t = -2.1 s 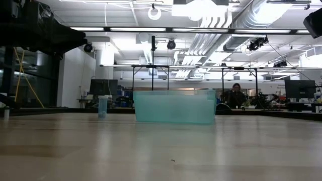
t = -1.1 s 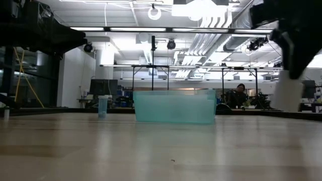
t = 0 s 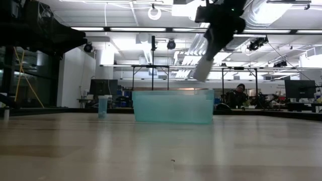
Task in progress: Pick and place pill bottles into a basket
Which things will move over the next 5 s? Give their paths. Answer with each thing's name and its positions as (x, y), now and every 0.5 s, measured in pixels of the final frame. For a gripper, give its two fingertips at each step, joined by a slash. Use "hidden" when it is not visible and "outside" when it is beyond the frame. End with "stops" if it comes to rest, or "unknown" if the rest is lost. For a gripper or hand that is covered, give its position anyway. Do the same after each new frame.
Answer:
white pill bottle: (204, 68) (198, 95) (201, 105) stops
robot's right gripper: (209, 61)/(206, 61) (201, 86)/(198, 85) (203, 98)/(201, 96) (194, 78)/(194, 79) (230, 32)/(221, 43) outside outside outside outside outside outside

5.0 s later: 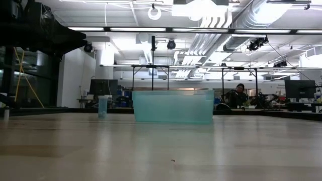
white pill bottle: hidden hidden hidden (217, 54) (187, 82) (198, 88) (201, 93) (177, 111) (163, 112) (163, 112) (166, 112)
robot's left gripper: (86, 43)/(85, 36) (86, 43)/(85, 36) (86, 43)/(85, 36) (86, 44)/(85, 36) (86, 44)/(85, 37) (86, 44)/(85, 37) (86, 45)/(86, 38) (86, 45)/(86, 38) (86, 44)/(86, 37) (85, 34)/(85, 27) (87, 27)/(88, 17)
robot's right gripper: outside outside outside (223, 49)/(222, 50) (190, 75)/(188, 76) (201, 83)/(198, 84) (206, 84)/(202, 86) (205, 85)/(202, 85) (205, 55)/(202, 58) (225, 48)/(224, 51) (227, 55)/(226, 58)

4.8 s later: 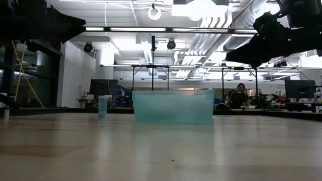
translucent blue pill bottle: (103, 107) (103, 107) (103, 107) (103, 107) (103, 107) (103, 107) (103, 107) (103, 107) (118, 90) (134, 71) (146, 72)
robot's left gripper: (85, 29)/(85, 21) (99, 29)/(100, 21) (111, 56)/(112, 57) (109, 85)/(110, 85) (107, 96)/(107, 97) (105, 101)/(105, 103) (106, 101)/(105, 103) (106, 101)/(105, 103) (115, 94)/(115, 95) (139, 63)/(140, 62) (152, 56)/(152, 53)

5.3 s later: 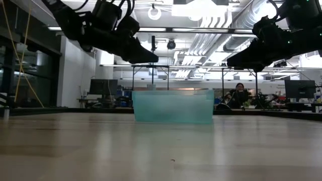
white pill bottle: (167, 112) (178, 113) (191, 113) (195, 113) stops
robot's left gripper: (158, 61)/(159, 58) (164, 61)/(164, 59) (163, 61)/(156, 56) (151, 29)/(143, 21) outside outside outside outside outside (19, 37)/outside outside
robot's right gripper: (228, 61)/(227, 63) (228, 61)/(227, 63) (229, 64)/(228, 67) (229, 65)/(229, 68) (230, 69)/(230, 72) (232, 70)/(231, 73) stops

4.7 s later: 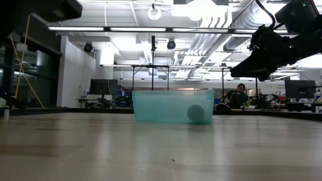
translucent yellow pill bottle: hidden hidden hidden hidden hidden hidden hidden hidden (61, 53) (104, 65) (146, 76)
robot's left gripper: (8, 49)/outside outside outside (1, 86)/outside outside outside outside outside (82, 55)/(61, 42) (135, 62)/(126, 56) (150, 74)/(145, 72)

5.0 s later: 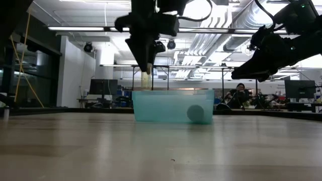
translucent yellow pill bottle: (146, 76) (153, 104) (161, 116) (167, 116) stops
robot's left gripper: (150, 74)/(145, 72) (157, 76)/(153, 74) (158, 76)/(154, 74) (137, 39)/(136, 37) (136, 10)/(135, 7) (113, 36)/(113, 36) (89, 18)/(88, 17) (85, 40)/(84, 39) (82, 41)/(80, 40) stops
robot's right gripper: (232, 74)/(232, 77) (232, 74)/(232, 77) (232, 74)/(232, 77) (233, 76)/(233, 79) (235, 80)/(235, 82) (235, 80)/(235, 83) (233, 76)/(232, 78) (229, 55)/(227, 57) (238, 57)/(234, 60) (247, 54)/(246, 54) (251, 51)/(250, 51)

